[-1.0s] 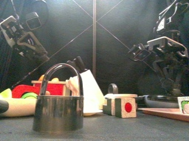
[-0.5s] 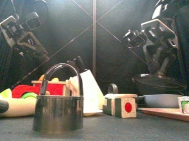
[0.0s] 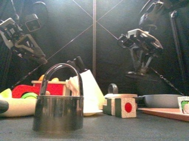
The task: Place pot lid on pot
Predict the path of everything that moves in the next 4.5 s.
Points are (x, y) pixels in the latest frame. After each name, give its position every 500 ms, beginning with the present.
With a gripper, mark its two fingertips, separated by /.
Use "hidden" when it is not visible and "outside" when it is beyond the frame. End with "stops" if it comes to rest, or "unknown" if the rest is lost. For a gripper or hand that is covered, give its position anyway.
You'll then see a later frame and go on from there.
glass pot lid with black knob: (142, 76) (128, 79) (123, 87) (122, 92) (122, 93) stops
right gripper: (138, 72)/(143, 72) (127, 77)/(131, 77) (121, 84)/(125, 85) (120, 89)/(124, 90) (120, 90)/(124, 91) (119, 91)/(123, 91) (119, 91)/(123, 91) (119, 91)/(123, 91) (118, 91)/(123, 91) (116, 91)/(125, 92)

